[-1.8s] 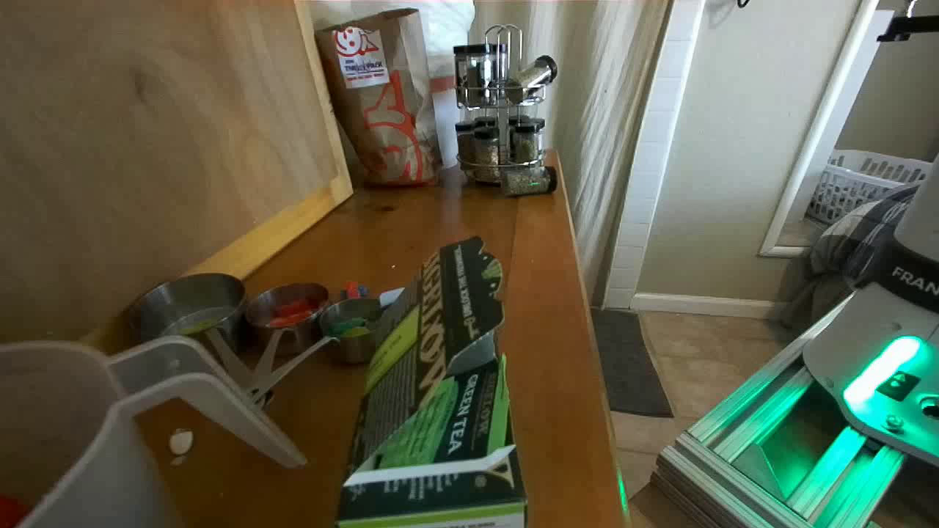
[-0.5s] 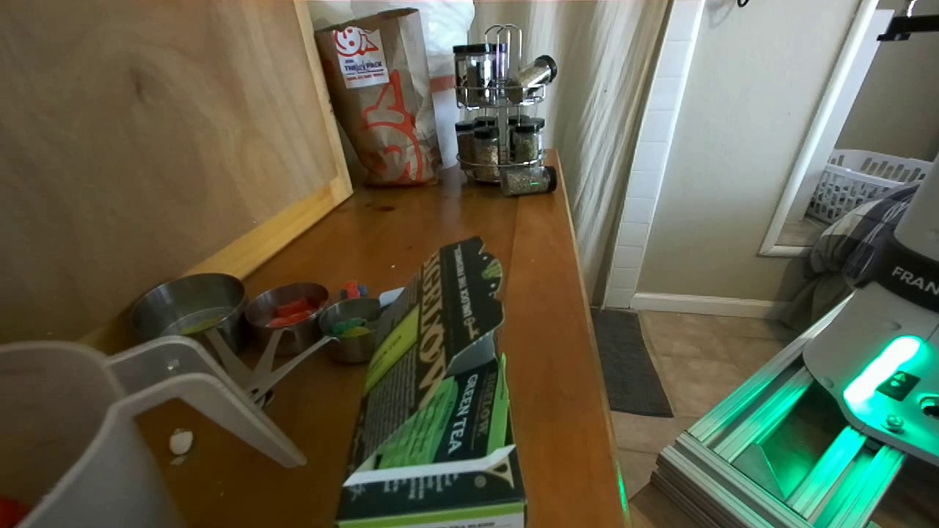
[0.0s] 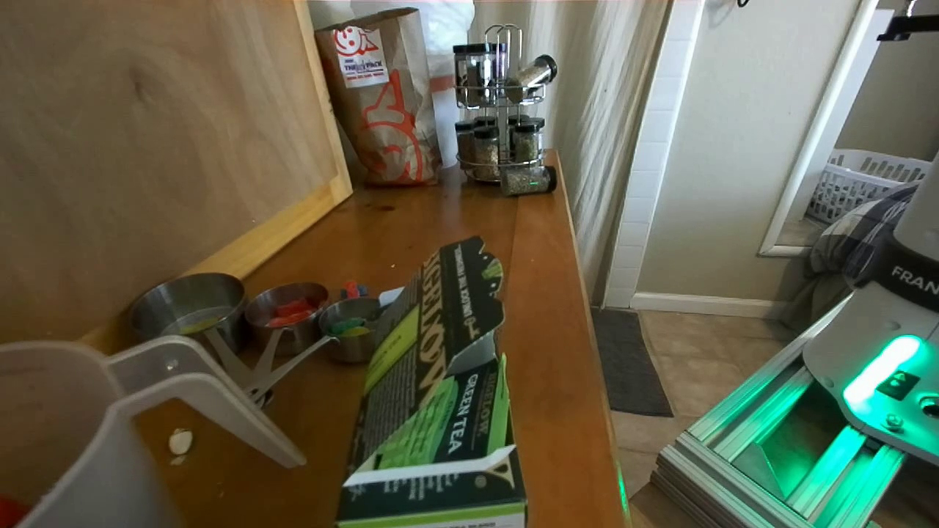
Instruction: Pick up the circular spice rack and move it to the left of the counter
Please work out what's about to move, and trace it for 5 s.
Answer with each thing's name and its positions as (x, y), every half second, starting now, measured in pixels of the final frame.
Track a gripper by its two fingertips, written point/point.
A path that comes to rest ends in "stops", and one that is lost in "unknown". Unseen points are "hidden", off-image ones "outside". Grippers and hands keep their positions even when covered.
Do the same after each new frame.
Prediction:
black robot gripper: outside outside (489, 35)/(533, 35) (493, 37)/(531, 36) (499, 40)/(530, 38) (504, 42)/(525, 41) (491, 38)/(519, 38) (484, 37)/(514, 38) (487, 41)/(510, 41) (490, 41)/(505, 41) (492, 39)/(501, 39)

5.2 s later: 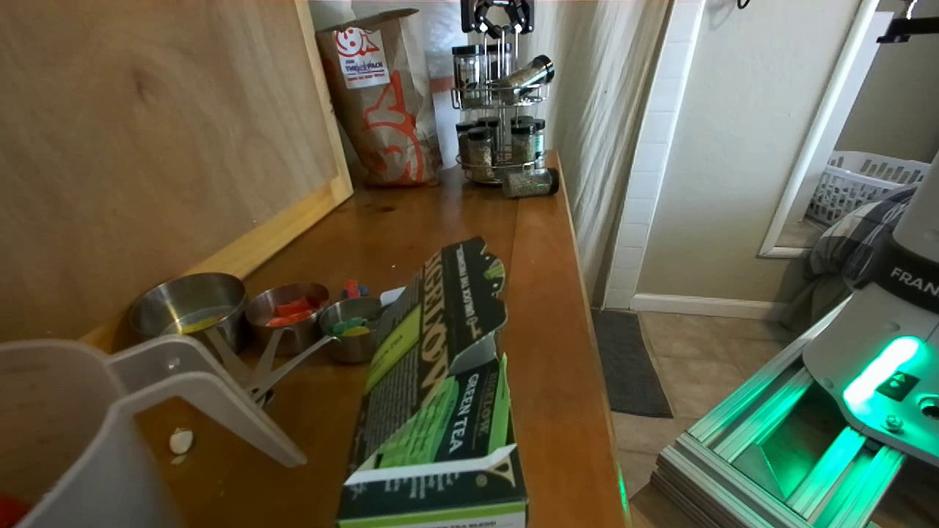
circular wire spice rack: (500, 113) (499, 107) (494, 106) (487, 103) (479, 79) (474, 50) (442, 54) (400, 79) (384, 117) (381, 138) (381, 148)
black robot gripper: (493, 38)/(499, 38) (491, 29)/(497, 29) (487, 23)/(493, 23) (480, 22)/(486, 22) outside outside outside outside outside (356, 29)/(370, 28) outside

